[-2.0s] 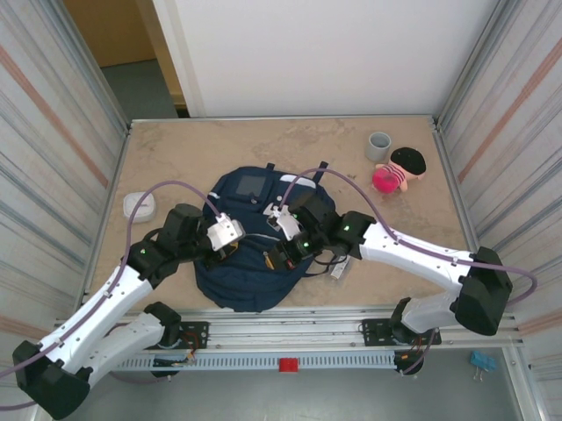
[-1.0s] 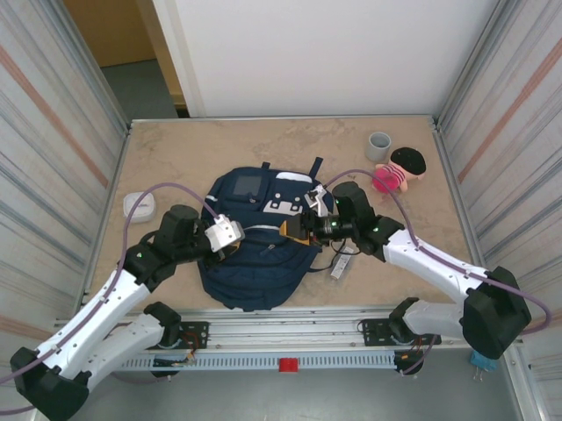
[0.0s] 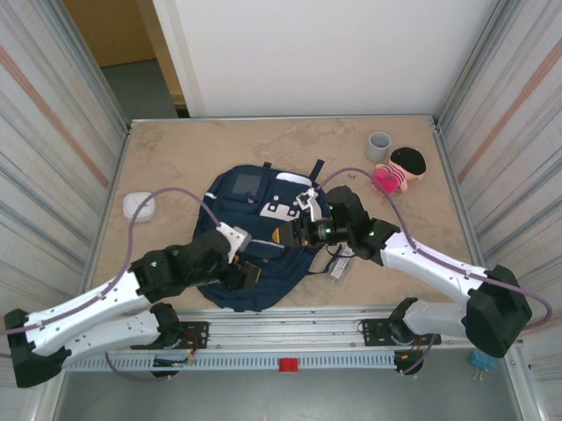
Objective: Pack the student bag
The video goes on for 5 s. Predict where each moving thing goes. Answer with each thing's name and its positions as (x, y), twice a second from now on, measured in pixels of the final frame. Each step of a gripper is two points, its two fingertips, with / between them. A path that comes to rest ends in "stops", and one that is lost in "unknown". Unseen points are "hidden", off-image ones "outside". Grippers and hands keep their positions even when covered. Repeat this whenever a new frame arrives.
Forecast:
navy blue backpack: (259, 234) (259, 234) (259, 234) (260, 234) (264, 235) (269, 236) (270, 237) stops
robot's left gripper: (237, 258)/(256, 268) (240, 246)/(259, 254) (243, 245)/(261, 252) (257, 249)/(270, 256) (260, 249)/(260, 250) (230, 245)/(231, 245) (232, 249)/(235, 250) (231, 249)/(236, 251) (231, 249)/(236, 251) (233, 253)/(242, 256) (234, 250)/(249, 255)
robot's right gripper: (274, 235)/(285, 236) (283, 252)/(290, 232) (275, 252)/(275, 247) (277, 249)/(277, 246) (282, 244)/(282, 241) (284, 245)/(287, 226) (269, 255)/(271, 233) (274, 265)/(274, 241) (279, 276)/(278, 250) (279, 250)/(280, 249) (284, 237)/(284, 236)

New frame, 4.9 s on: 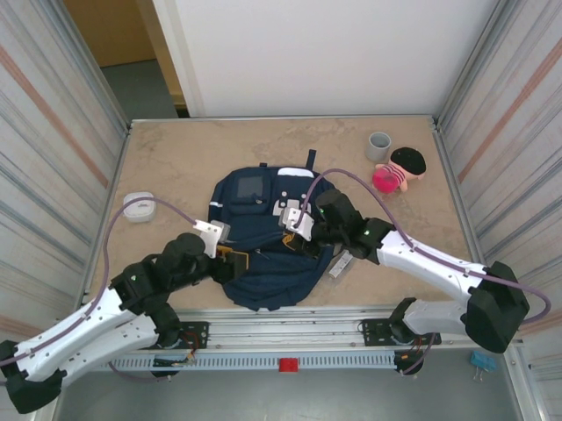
navy blue backpack: (273, 235) (273, 235) (275, 232) (276, 232) (277, 231) (277, 231) (279, 231) (287, 231) stops
robot's left gripper: (232, 250)/(247, 256) (249, 252)/(264, 257) (253, 249)/(259, 249) (255, 250)/(267, 250) (256, 245)/(256, 245) (246, 245)/(246, 245) (254, 248)/(254, 248) (237, 247)/(237, 247) (228, 249)/(237, 249) (250, 246)/(272, 250) (245, 238)/(257, 237)
robot's right gripper: (285, 238)/(285, 236) (281, 235)/(281, 234) (282, 233)/(282, 232) (282, 233)/(282, 231) (286, 231)/(286, 229) (289, 232)/(290, 230) (270, 248)/(273, 229) (279, 228)/(280, 226) (284, 224)/(284, 222) (278, 229)/(278, 227) (278, 230)/(279, 228)

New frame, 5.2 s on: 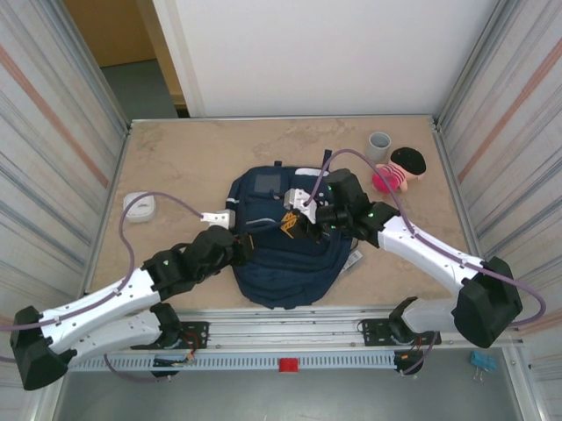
navy blue backpack: (291, 234) (284, 245) (283, 245) (280, 242) (270, 235) (267, 230) stops
robot's left gripper: (241, 238)/(248, 238) (229, 238)/(234, 237) (233, 234)/(233, 234) (222, 230)/(234, 229) (201, 227)/(218, 224) (188, 223)/(213, 218) (189, 221)/(219, 213) (202, 213)/(230, 205) (208, 215)/(235, 208) (209, 212)/(237, 207) (211, 207)/(239, 202)
robot's right gripper: (281, 227)/(282, 225) (283, 225)/(283, 223) (284, 223)/(284, 221) (280, 214)/(280, 212) (261, 204)/(260, 202) (259, 211)/(260, 194) (276, 205)/(282, 190) (297, 204)/(311, 201) (331, 229)/(352, 234) (341, 255)/(362, 266) (339, 256)/(357, 267)

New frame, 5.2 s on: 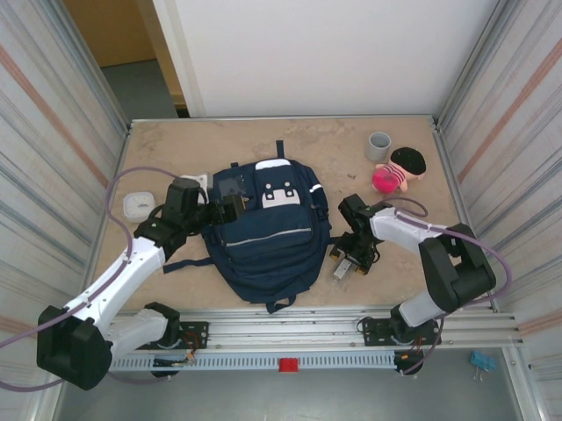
navy blue backpack: (268, 229) (268, 229) (269, 229) (272, 229) (276, 228) (280, 226) (285, 221) stops
clear plastic case with label: (346, 265) (345, 249) (344, 236) (345, 235) (346, 233) (340, 232) (324, 229) (309, 221) (299, 210) (299, 210) hidden
robot's left gripper: (211, 205)/(239, 201) (223, 196)/(248, 201) (263, 217)/(274, 247) (266, 226)/(272, 249) (273, 213)/(273, 214) (293, 198)/(295, 198) (295, 193)/(296, 193) (300, 192)/(301, 192) (298, 191)/(300, 191) (297, 189)/(304, 190) (257, 207)/(275, 211)
robot's right gripper: (339, 260)/(357, 270) (342, 250)/(354, 257) (345, 224)/(356, 233) (341, 225)/(351, 234) (346, 219)/(355, 229) (347, 215)/(355, 225) (323, 213)/(329, 224) (317, 206)/(323, 219) (311, 193)/(318, 211) (309, 179)/(315, 199) (307, 183)/(312, 200)

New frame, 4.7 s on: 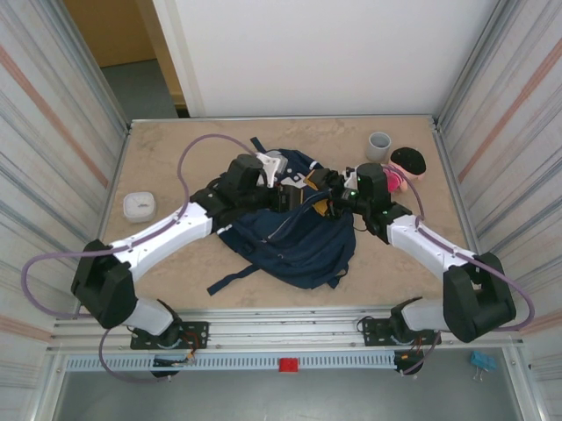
robot's left gripper: (288, 191)/(301, 193) (250, 222)/(268, 227) (254, 222)/(271, 229) (255, 227)/(270, 242) (262, 232)/(270, 240) (266, 240)/(267, 241) (254, 234)/(266, 244) (264, 240)/(272, 248) (273, 244)/(278, 251) (281, 245)/(282, 246) (281, 246)/(281, 246)
robot's right gripper: (307, 179)/(313, 199) (305, 186)/(312, 205) (301, 197)/(304, 203) (300, 188)/(302, 192) (301, 187)/(303, 192) (295, 196)/(301, 206) (300, 202)/(301, 204) (302, 198)/(303, 200) (303, 196)/(304, 198) (301, 194)/(303, 198) (295, 218)/(299, 224)

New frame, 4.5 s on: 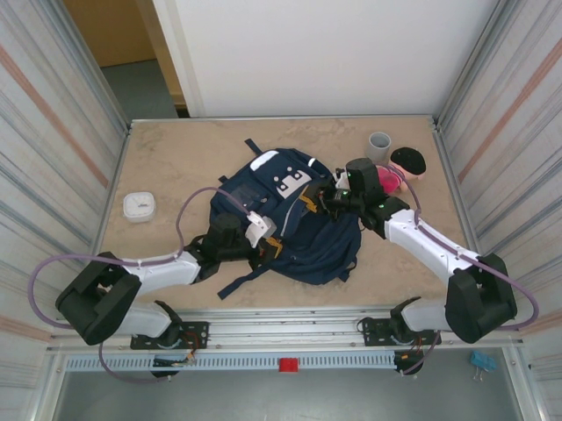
navy blue backpack: (287, 218) (287, 218) (286, 218) (286, 218) (286, 220) (286, 222) (285, 224) (284, 226) stops
robot's left gripper: (281, 245)/(282, 246) (281, 246)/(281, 246) (283, 251)/(283, 251) (287, 245)/(294, 260) (268, 231)/(276, 258) (282, 233)/(284, 244) (286, 240)/(287, 241) (290, 244)/(290, 245) stops
robot's right gripper: (301, 195)/(303, 198) (295, 217)/(299, 224) (287, 218)/(288, 220) (290, 213)/(291, 214) (297, 218)/(298, 218) (296, 217)/(297, 218) (314, 214)/(327, 216) (297, 241)/(313, 240) (302, 244)/(313, 244) (309, 245)/(315, 246) (316, 246)/(318, 246)

